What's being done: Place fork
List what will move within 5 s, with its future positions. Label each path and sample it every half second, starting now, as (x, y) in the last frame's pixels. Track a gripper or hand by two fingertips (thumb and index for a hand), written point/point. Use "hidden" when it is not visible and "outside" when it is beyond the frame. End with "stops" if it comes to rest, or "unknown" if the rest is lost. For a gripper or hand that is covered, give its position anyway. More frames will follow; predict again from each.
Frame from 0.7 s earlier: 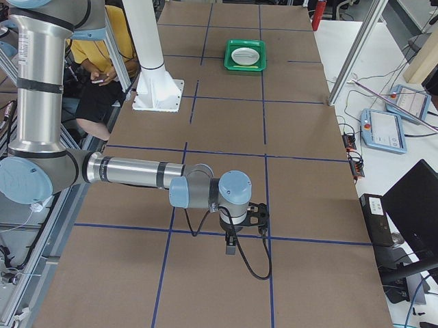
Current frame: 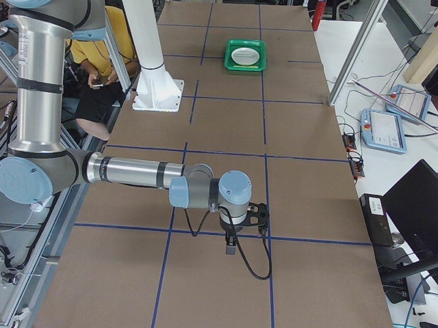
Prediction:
pale green plastic fork: (245, 56) (245, 56) (245, 56) (245, 56) (245, 56) (245, 56) (245, 56) (245, 56) (245, 56) (248, 47) (249, 43)
human hand on the left: (98, 78)/(93, 87) (101, 83)/(95, 92) (104, 88)/(98, 97) (107, 93)/(100, 102) (106, 94)/(100, 103) (104, 95)/(99, 103) (103, 97)/(98, 105) stops
human hand on the right: (108, 78)/(103, 85) (110, 84)/(105, 91) (112, 90)/(108, 97) (114, 96)/(111, 104) (114, 96)/(111, 104) (114, 96)/(111, 104) (112, 95)/(109, 104) (110, 95)/(108, 104) stops

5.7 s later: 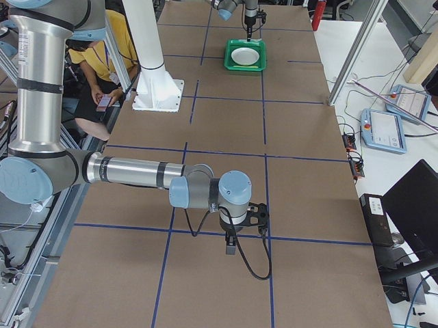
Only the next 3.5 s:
right gripper (far arm): (248, 42)/(248, 40) (247, 43)/(247, 42) (246, 45)/(246, 43) (246, 42)/(246, 40) (247, 25)/(247, 23) (248, 14)/(248, 12) outside outside

